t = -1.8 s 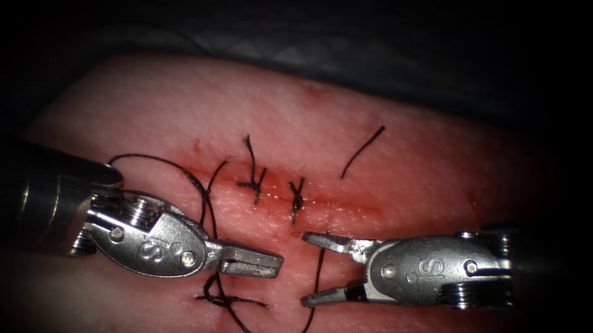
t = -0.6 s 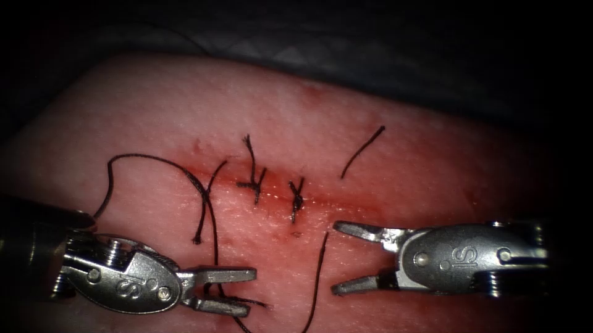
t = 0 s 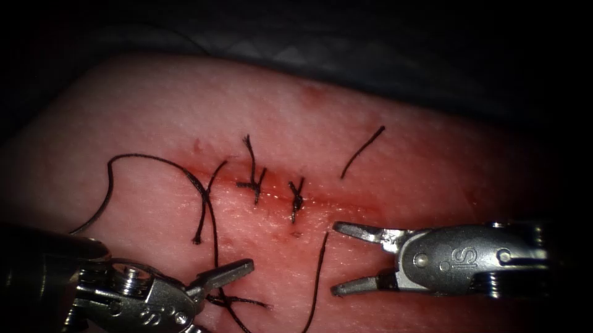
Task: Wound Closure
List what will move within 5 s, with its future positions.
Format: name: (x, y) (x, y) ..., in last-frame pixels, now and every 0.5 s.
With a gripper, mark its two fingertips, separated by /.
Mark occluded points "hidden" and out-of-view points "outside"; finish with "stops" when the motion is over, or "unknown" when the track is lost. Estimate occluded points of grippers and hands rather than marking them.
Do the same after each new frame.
black suture thread: (216, 239) (215, 236) (214, 233) (235, 205) (259, 177) (268, 184) (274, 189) stops
curved metal suture needle: hidden hidden hidden hidden (44, 230) (44, 230) (43, 230) (44, 229) (49, 226) (54, 223) (55, 223)
left gripper: (252, 265)/(228, 332) (254, 280)/(241, 319) (257, 295)/(254, 304) (287, 246)/(283, 256) (323, 195)/(320, 208) (340, 197)/(337, 210) (348, 200)/(345, 214) (331, 171)/(319, 240) (283, 143)/(273, 228) (254, 146)/(249, 202) (247, 154)/(243, 200)
right gripper: (334, 226)/(332, 290) (333, 226)/(331, 291) (332, 227)/(330, 291) (361, 216)/(359, 285) (395, 203)/(390, 276) (375, 204)/(363, 266) (366, 204)/(356, 242) (372, 208)/(369, 220) (382, 204)/(379, 217) stops

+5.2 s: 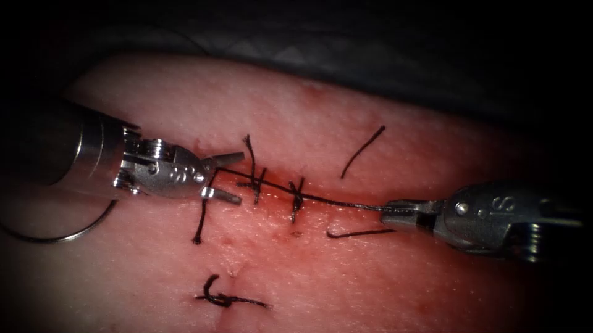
black suture thread: (274, 185) (274, 186) (274, 185) (275, 181) (274, 174) (266, 185) (276, 190) (300, 191) (327, 190) (343, 190) (344, 191)
curved metal suture needle: (55, 223) (55, 223) (58, 221) (59, 219) (60, 218) (63, 219) (71, 222) (99, 225) (132, 227) (153, 232) (156, 240)
left gripper: (244, 156)/(240, 201) (232, 157)/(229, 194) (224, 163)/(223, 173) (217, 151)/(215, 162) (210, 144)/(208, 156) (199, 142)/(198, 154) (224, 143)/(223, 158) (262, 145)/(261, 159) (303, 148)/(302, 160) (329, 160)/(329, 173) (333, 189)/(332, 202)
right gripper: (384, 205)/(381, 218) (384, 206)/(381, 219) (384, 206)/(381, 219) (384, 203)/(379, 227) (391, 185)/(380, 249) (413, 172)/(404, 229) (375, 174)/(371, 192) (336, 177)/(333, 188) (297, 180)/(294, 192) (278, 178)/(275, 190) (291, 167)/(287, 180)

